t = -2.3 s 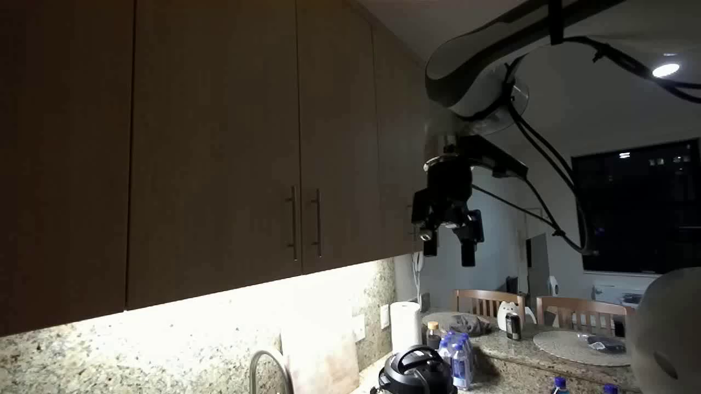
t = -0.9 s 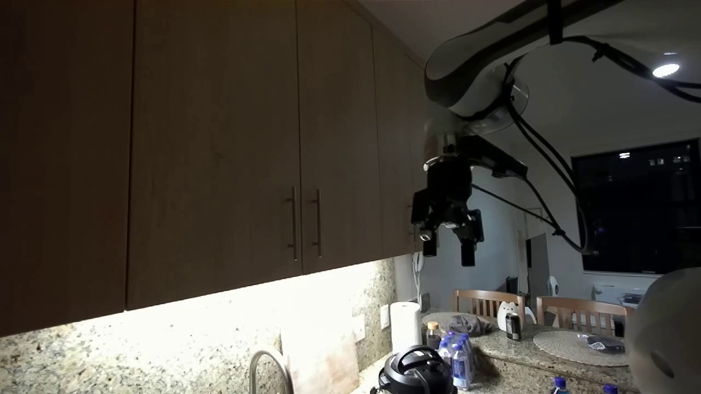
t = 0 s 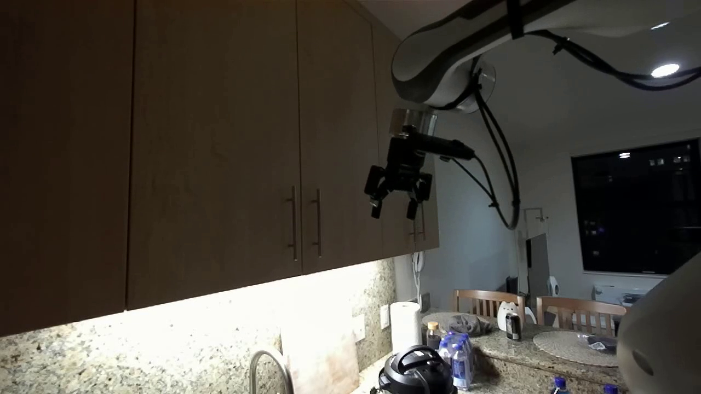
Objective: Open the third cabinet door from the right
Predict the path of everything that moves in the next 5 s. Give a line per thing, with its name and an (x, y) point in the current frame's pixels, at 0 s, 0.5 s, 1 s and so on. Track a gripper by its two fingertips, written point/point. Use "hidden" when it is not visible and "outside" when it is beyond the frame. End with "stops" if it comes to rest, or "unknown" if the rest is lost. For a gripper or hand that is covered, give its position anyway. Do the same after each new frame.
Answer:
gripper: (410, 219)/(377, 218) (382, 191)/(349, 189) (369, 180)/(335, 180) (368, 180)/(335, 180) (359, 174)/(326, 175) (353, 179)/(321, 182) (346, 180)/(316, 184) (342, 185)/(314, 189) (341, 193)/(313, 197) (343, 205)/(316, 210) (346, 212)/(319, 216)

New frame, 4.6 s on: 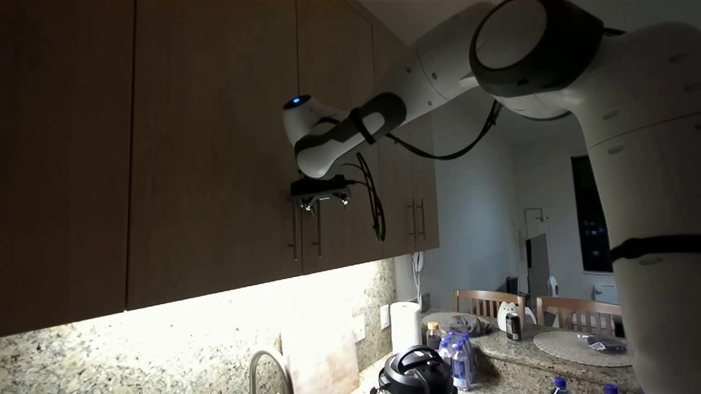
wooden cabinet door: (340, 137) (340, 137) (340, 137) (340, 137) (340, 137) (341, 137) (342, 137) (345, 137) (349, 137) (354, 137) (358, 137)
gripper: (343, 208)/(316, 212) (347, 212)/(320, 215) (347, 212)/(320, 216) (348, 213)/(321, 215) (349, 214)/(322, 215) (350, 214)/(323, 215) (355, 214)/(328, 215) (363, 215)/(334, 214) (372, 215)/(342, 214) (381, 216)/(351, 214) (391, 216)/(360, 213)

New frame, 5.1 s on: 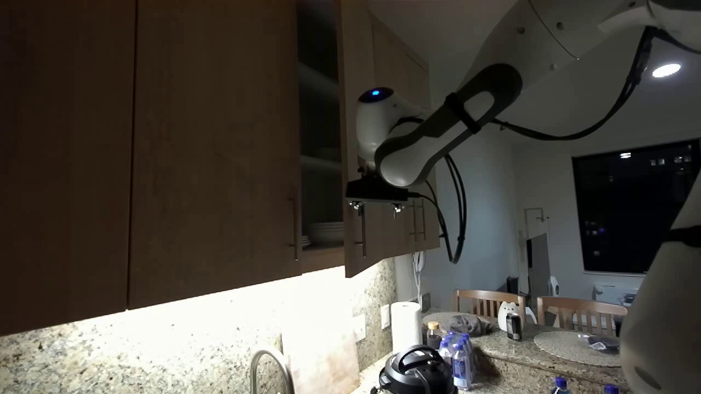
wooden cabinet door: (359, 137) (350, 137) (342, 137) (341, 137) (340, 137) (340, 137) (340, 137) (340, 137) (341, 137) (344, 137) (349, 137)
gripper: (393, 215)/(363, 213) (401, 214)/(370, 212) (400, 214)/(368, 213) (393, 215)/(361, 214) (358, 214)/(327, 216) (341, 209)/(312, 211) (347, 212)/(319, 215) (348, 213)/(320, 215) (352, 215)/(325, 215) (361, 215)/(333, 214) (371, 216)/(342, 214)

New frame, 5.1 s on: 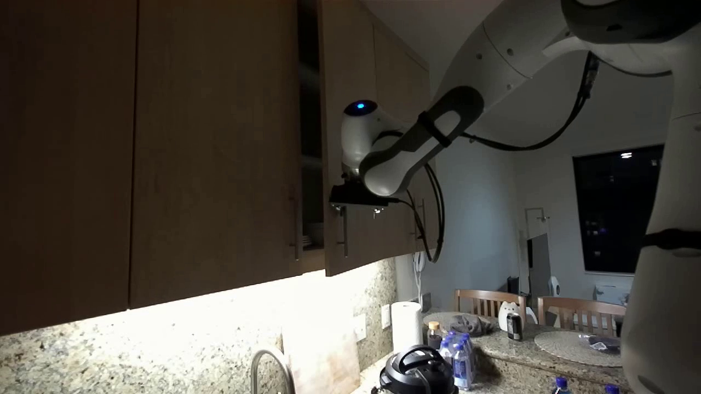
wooden cabinet door: (350, 137) (356, 137) (363, 137) (367, 137) (369, 137) (368, 137) (371, 137) (377, 137) (384, 135) (391, 134) (406, 134)
gripper: (373, 216)/(344, 214) (384, 215)/(354, 213) (396, 214)/(367, 213) (406, 214)/(377, 212) (405, 215)/(376, 212) (404, 215)/(376, 212) (407, 217)/(378, 212) (418, 218)/(390, 212) (428, 217)/(400, 212) (439, 218)/(411, 211) (497, 197)/(468, 188)

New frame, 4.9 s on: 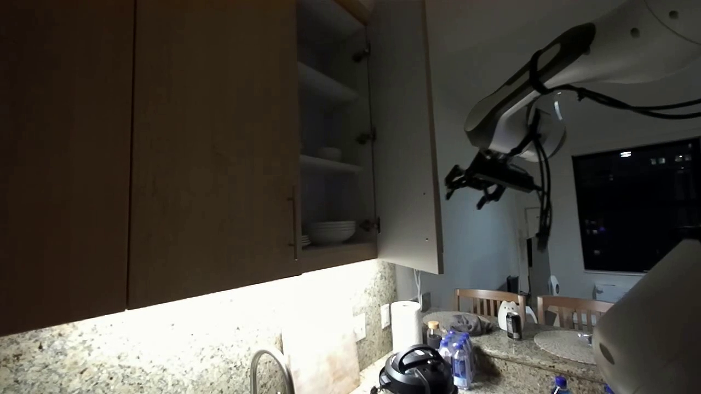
gripper: (476, 208)/(448, 200) (522, 179)/(492, 170) (523, 173)/(494, 164) (526, 172)/(495, 163) (529, 183)/(495, 179) (509, 173)/(474, 177) (482, 167)/(451, 176) (439, 169)/(412, 178) (407, 171)/(381, 177) (405, 183)/(379, 188) (417, 184)/(391, 188)

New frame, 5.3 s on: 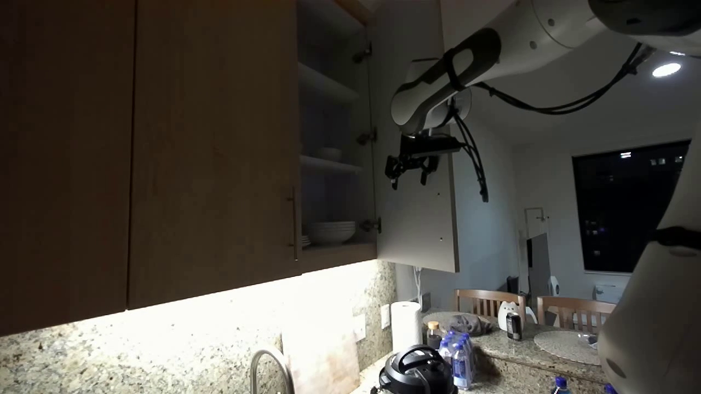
wooden cabinet door: (413, 135) (420, 135) stops
gripper: (423, 184)/(396, 188) (432, 181)/(405, 181) (445, 182)/(419, 180) (448, 182)/(421, 179) (458, 202)/(428, 199) (476, 201)/(446, 198) (484, 199)/(452, 196) (495, 212)/(462, 211) (501, 227)/(467, 229) (494, 229)/(461, 236) (496, 226)/(465, 238)

